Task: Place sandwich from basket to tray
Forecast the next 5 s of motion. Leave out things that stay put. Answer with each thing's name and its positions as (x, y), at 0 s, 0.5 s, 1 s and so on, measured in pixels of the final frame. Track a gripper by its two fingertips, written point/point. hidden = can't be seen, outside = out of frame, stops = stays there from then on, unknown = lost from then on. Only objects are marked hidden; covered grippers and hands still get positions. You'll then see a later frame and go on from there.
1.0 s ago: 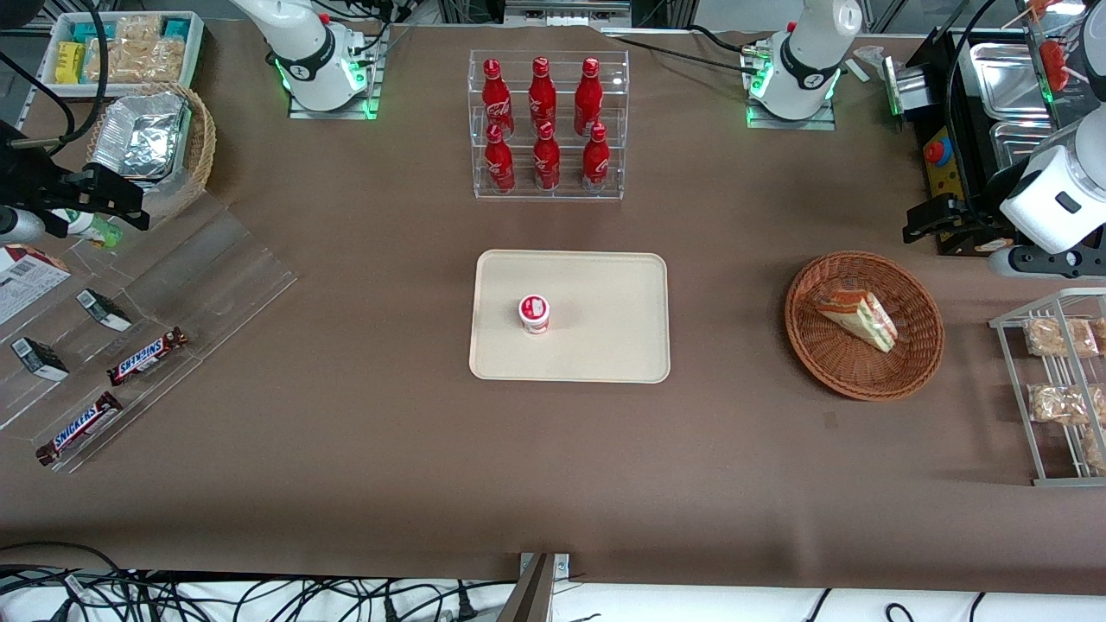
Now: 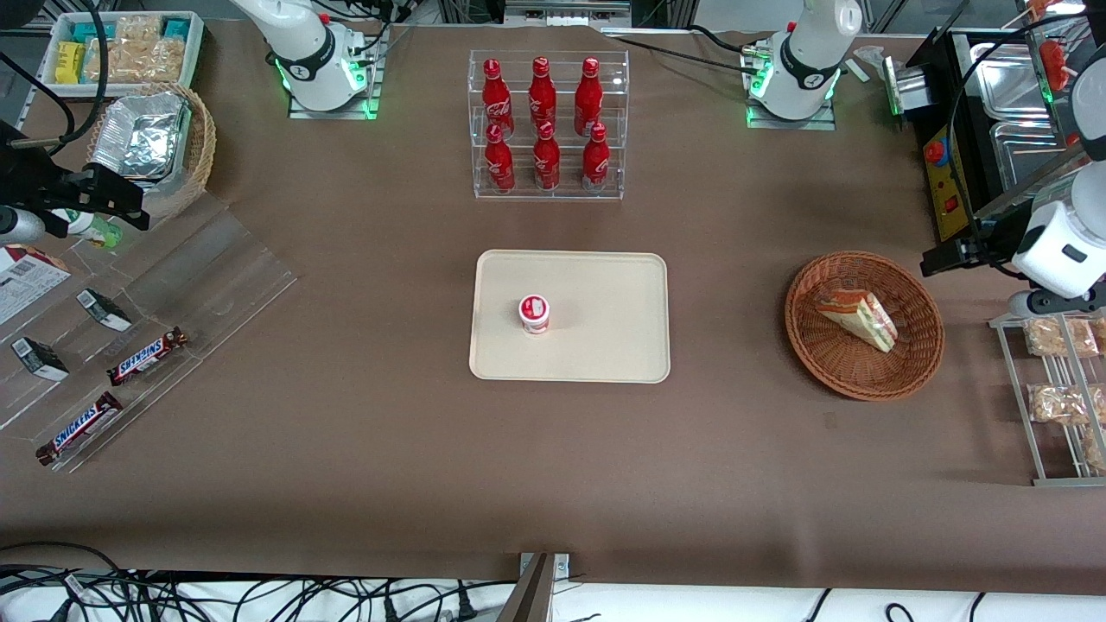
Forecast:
wrapped triangular sandwich: (861, 318) (861, 318) (861, 318) (861, 318) (861, 318) (861, 318) (864, 318) (879, 319) (898, 320) (917, 312) (850, 304)
gripper: (926, 269)/(988, 260) (903, 303)/(952, 277) (888, 316)/(928, 283) (869, 328)/(903, 294) (853, 330)/(886, 298) (849, 325)/(881, 294) (851, 320)/(868, 303) (862, 319)/(869, 313) (898, 313)/(905, 308) (917, 300)/(926, 296) (852, 294)/(862, 292)

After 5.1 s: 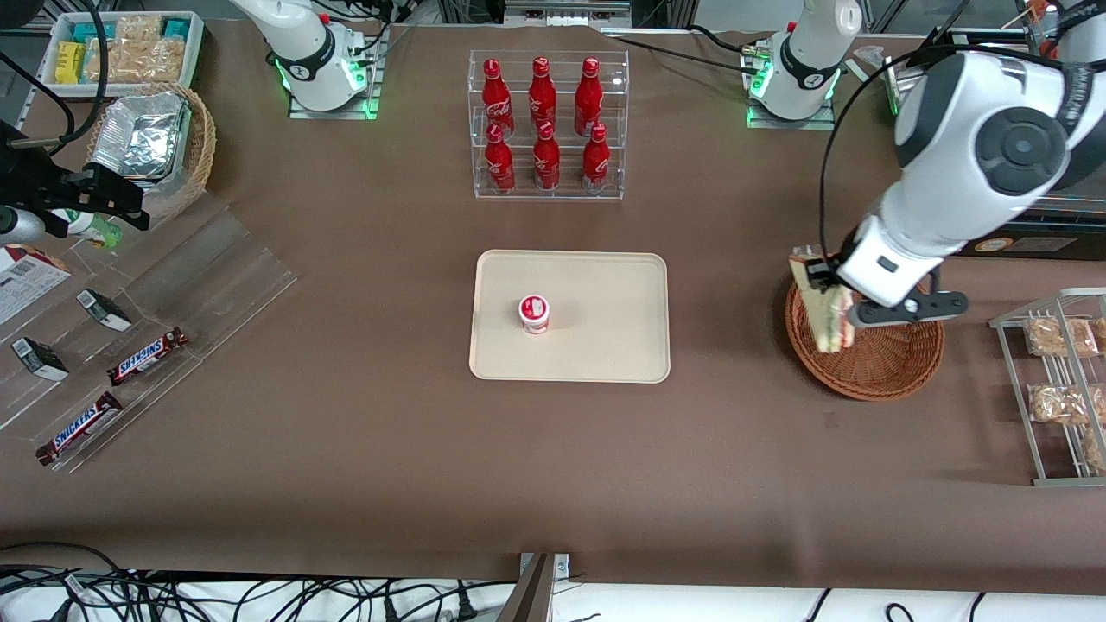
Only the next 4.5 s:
wrapped triangular sandwich: (823, 302) (736, 291) (683, 295) (636, 300) (620, 306) stops
gripper: (823, 288)/(833, 287) (731, 270)/(742, 271) (665, 272)/(677, 272) (625, 281)/(636, 281) (615, 291)/(625, 291) (607, 294)/(619, 295) (598, 299)/(639, 300) (630, 322)/(683, 315) (686, 335)/(742, 320) (734, 336)/(791, 317)

